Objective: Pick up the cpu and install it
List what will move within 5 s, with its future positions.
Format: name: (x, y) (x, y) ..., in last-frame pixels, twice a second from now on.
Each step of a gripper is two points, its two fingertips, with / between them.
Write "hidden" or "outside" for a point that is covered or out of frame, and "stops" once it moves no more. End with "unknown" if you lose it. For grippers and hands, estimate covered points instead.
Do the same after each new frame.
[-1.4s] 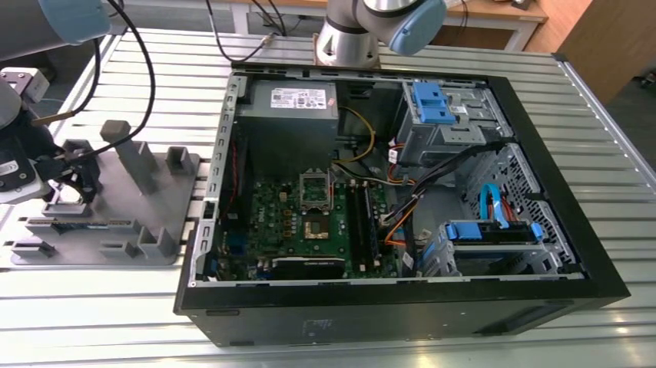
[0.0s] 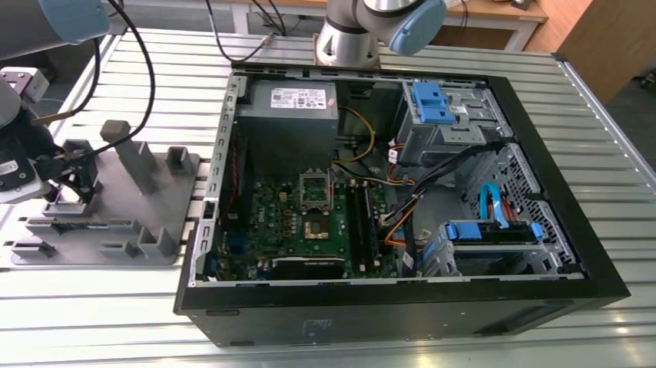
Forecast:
square silver CPU chip: (68, 195) (68, 195) (68, 195) (68, 194) (68, 194) (68, 193) (68, 193) (67, 192) (65, 191) (61, 187) (57, 183)
gripper: (93, 221)/(57, 223) (91, 221)/(60, 223) (89, 222)/(63, 223) (89, 222)/(63, 223) (89, 221)/(62, 223) (88, 221)/(62, 222) (88, 221)/(62, 222) (88, 221)/(62, 222) (86, 219)/(60, 220) (83, 215)/(56, 216) (79, 210)/(52, 212)

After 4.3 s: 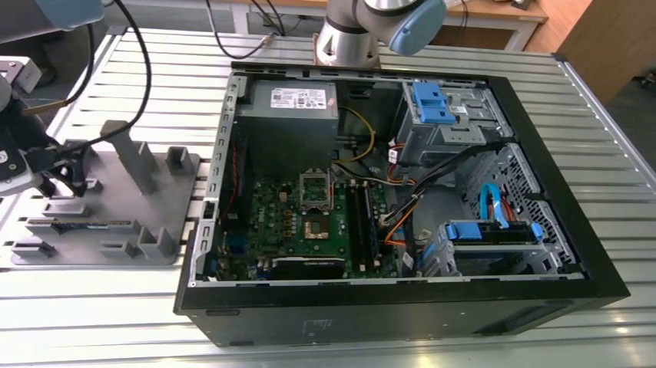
square silver CPU chip: (63, 189) (59, 185) (54, 180) (48, 174) (42, 166) (35, 158) hidden hidden hidden hidden hidden
gripper: (84, 217)/(58, 218) (81, 212)/(54, 214) (77, 207)/(49, 208) (72, 201)/(43, 202) (66, 194)/(37, 195) (60, 187)/(30, 188) (54, 179)/(23, 180) (47, 170)/(15, 171) (40, 162)/(7, 163) (32, 152)/outside (26, 144)/outside

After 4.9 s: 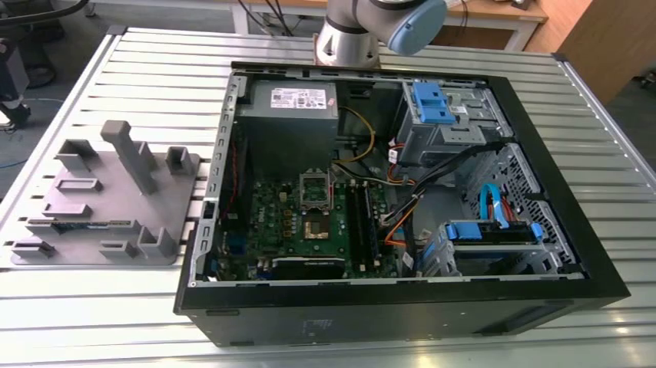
square silver CPU chip: hidden hidden hidden hidden hidden (7, 114) (16, 114) (24, 114) (32, 114) stops
gripper: (27, 146)/outside (24, 143)/outside (24, 142)/outside (25, 142)/outside (27, 142)/outside (35, 142)/(1, 143) (45, 142)/(11, 143) (57, 142)/(23, 143) stops

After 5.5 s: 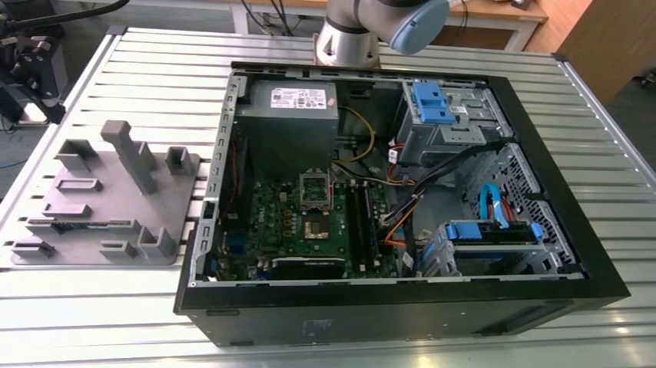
square silver CPU chip: (34, 114) (36, 114) (41, 114) (46, 113) (48, 113) (50, 113) (54, 113) (53, 111) (50, 108) (52, 108) (57, 108)
gripper: (61, 141)/(27, 142) (62, 141)/(28, 142) (67, 141)/(33, 142) (72, 141)/(38, 142) (74, 141)/(40, 142) (75, 141)/(41, 142) (80, 140)/(46, 142) (79, 139)/(45, 140) stops

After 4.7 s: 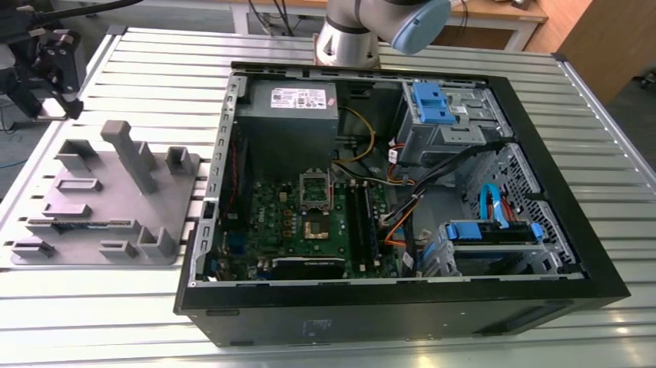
square silver CPU chip: (52, 108) (61, 108) (70, 108) (80, 108) (90, 108) (101, 108) (107, 108) (110, 109) (112, 109) stops
gripper: (78, 135)/(44, 136) (84, 135)/(50, 136) (94, 135)/(59, 136) (103, 135)/(69, 136) (113, 135)/(80, 136) (125, 134)/(91, 135) (129, 134)/(96, 135) (130, 134)/(96, 135) (131, 134)/(98, 135) (136, 134)/(102, 135) (142, 134)/(109, 135)

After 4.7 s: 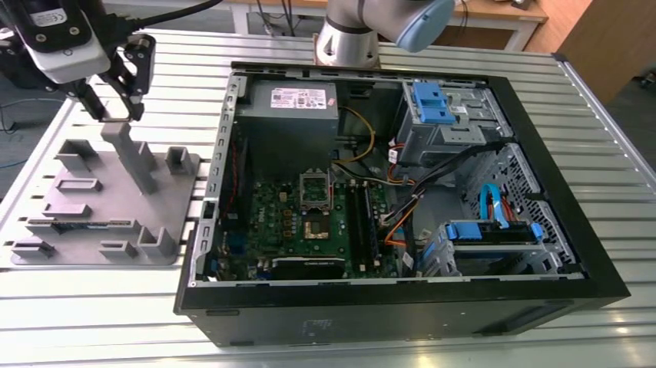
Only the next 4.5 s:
square silver CPU chip: (116, 109) (117, 109) (119, 108) (121, 107) (129, 108) (139, 108) (147, 109) (153, 109) (159, 110) (162, 110)
gripper: (138, 134)/(105, 135) (144, 134)/(111, 135) (144, 134)/(111, 135) (143, 132)/(110, 133) (148, 132)/(114, 133) (159, 132)/(126, 133) (171, 132)/(138, 133) (182, 132)/(150, 132) stops

